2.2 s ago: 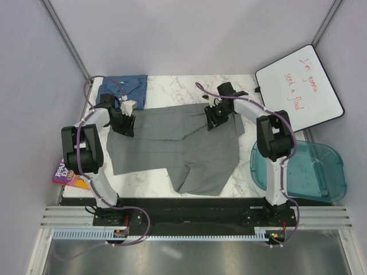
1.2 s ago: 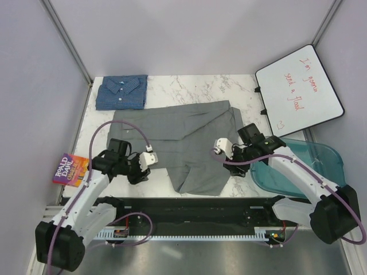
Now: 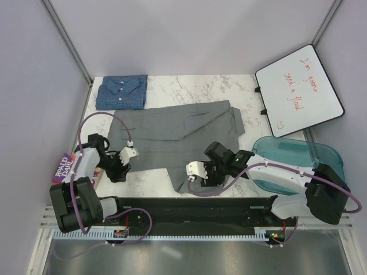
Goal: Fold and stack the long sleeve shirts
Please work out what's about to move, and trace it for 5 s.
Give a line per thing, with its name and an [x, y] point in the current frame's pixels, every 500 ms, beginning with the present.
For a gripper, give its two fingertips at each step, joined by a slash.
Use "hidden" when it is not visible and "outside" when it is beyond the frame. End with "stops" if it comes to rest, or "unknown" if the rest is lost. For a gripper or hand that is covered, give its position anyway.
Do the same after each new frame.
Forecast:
grey long sleeve shirt: [182, 144] [182, 144] [182, 144] [182, 144] [181, 143] [181, 142] [180, 142] [180, 139] [179, 134] stops
robot's left gripper: [122, 173]/[125, 180] [121, 172]/[125, 180] [120, 172]/[122, 180] [120, 174]/[120, 177] [117, 161]/[117, 161] [117, 169]/[118, 179] [115, 166]/[115, 166] [115, 165]/[115, 165] [115, 142]/[115, 142] stops
robot's right gripper: [209, 184]/[207, 173] [195, 189]/[193, 183] [194, 182]/[194, 182] [199, 184]/[199, 184] [198, 171]/[198, 171] [199, 169]/[199, 169] [200, 169]/[200, 169] [201, 160]/[201, 160] [200, 132]/[200, 132] [191, 120]/[191, 120] [190, 114]/[190, 114]

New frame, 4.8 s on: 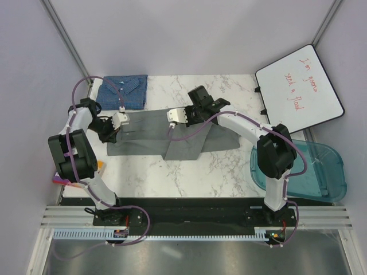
robot's left gripper: [116, 142]/[116, 142] [114, 138]/[114, 138] [109, 128]/[116, 132] [132, 145]/[137, 150] [158, 156]/[161, 163] [165, 160]/[166, 162] [162, 154]/[165, 161] [168, 160]/[168, 160] [167, 153]/[170, 159] [171, 157]/[172, 157] [178, 127]/[178, 127]
robot's right gripper: [190, 117]/[190, 117] [193, 114]/[193, 114] [200, 113]/[203, 101] [208, 136]/[213, 129] [205, 147]/[208, 143] [212, 143]/[213, 143] [213, 143]/[214, 143] [214, 144]/[214, 144] stops

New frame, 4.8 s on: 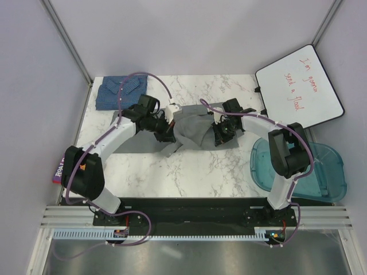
grey long sleeve shirt: [177, 130] [177, 130] [177, 130] [176, 135] stops
robot's left gripper: [175, 141]/[175, 141] [170, 122]/[172, 124] [144, 142]/[149, 146] [141, 152]/[145, 155] [145, 144]/[154, 151] [133, 137]/[144, 140] [146, 140]/[154, 141] [167, 139]/[172, 136] [176, 137]/[179, 134] [178, 133]/[178, 133] [162, 130]/[162, 130]
robot's right gripper: [216, 145]/[216, 145] [217, 142]/[217, 142] [219, 141]/[219, 141] [223, 149]/[223, 149] [204, 143]/[212, 133] [174, 148]/[181, 138] [185, 131]/[185, 131] [185, 134]/[185, 134] [184, 133]/[184, 133] [184, 134]/[184, 134] [189, 129]/[195, 128]

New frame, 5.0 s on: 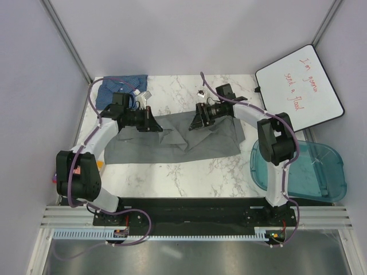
robot's left gripper: [162, 130]/[162, 130] [136, 135]/[136, 135] [131, 135]/[131, 135] [125, 145]/[127, 146] [125, 137]/[132, 141] [114, 140]/[124, 141] [113, 143]/[123, 144] [114, 142]/[123, 144] [121, 140]/[129, 144] [138, 140]/[145, 146] [138, 138]/[145, 144]
robot's right gripper: [189, 129]/[195, 128] [203, 128]/[209, 124] [211, 136]/[216, 133] [220, 144]/[222, 143] [206, 129]/[211, 125] [184, 126]/[189, 121] [188, 123]/[188, 123] [190, 125]/[197, 119] [205, 122]/[209, 118] [212, 135]/[217, 131] [214, 133]/[219, 129]

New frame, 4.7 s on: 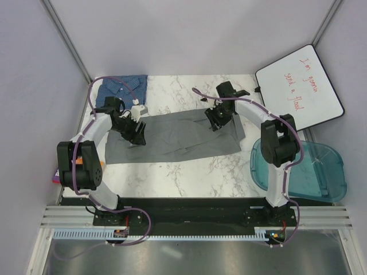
grey long sleeve shirt: [176, 136] [176, 136] [176, 135] [175, 134] [177, 132] [181, 130] [188, 142] [184, 140] [175, 139] [189, 132] [190, 132]
robot's left gripper: [138, 138]/[145, 144] [138, 138]/[145, 144] [138, 138]/[145, 144] [136, 138]/[144, 143] [129, 145]/[138, 150] [140, 153]/[142, 155] [169, 172]/[170, 175] [149, 152]/[152, 155] [151, 169]/[152, 171] [183, 163]/[183, 164] [161, 134]/[166, 140]
robot's right gripper: [213, 130]/[218, 126] [216, 136]/[220, 132] [218, 134]/[218, 134] [217, 129]/[218, 128] [218, 117]/[221, 114] [214, 109]/[221, 103] [215, 124]/[219, 121] [200, 123]/[203, 121] [188, 116]/[193, 108] [221, 99]/[228, 94] [203, 117]/[206, 115]

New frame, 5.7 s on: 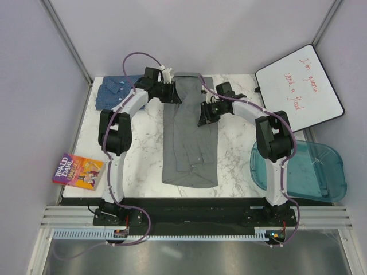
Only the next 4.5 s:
grey long sleeve shirt: [190, 132] [188, 132] [187, 132] [187, 132] [187, 132] [187, 132] [187, 136] [187, 133] [187, 123] [187, 118]
robot's left gripper: [179, 103]/[182, 103] [175, 113]/[180, 113] [149, 83]/[162, 102] [158, 170]/[156, 189] [165, 174]/[159, 189] [167, 175]/[165, 181] [167, 189]/[167, 189] [167, 179]/[167, 179] [171, 131]/[171, 131] [169, 122]/[169, 122]
robot's right gripper: [199, 125]/[201, 125] [201, 130]/[204, 129] [205, 120]/[208, 117] [218, 177]/[217, 161] [216, 189]/[210, 178] [209, 179]/[209, 179] [209, 188]/[209, 188] [213, 174]/[213, 174] [206, 125]/[206, 125] [207, 121]/[207, 121]

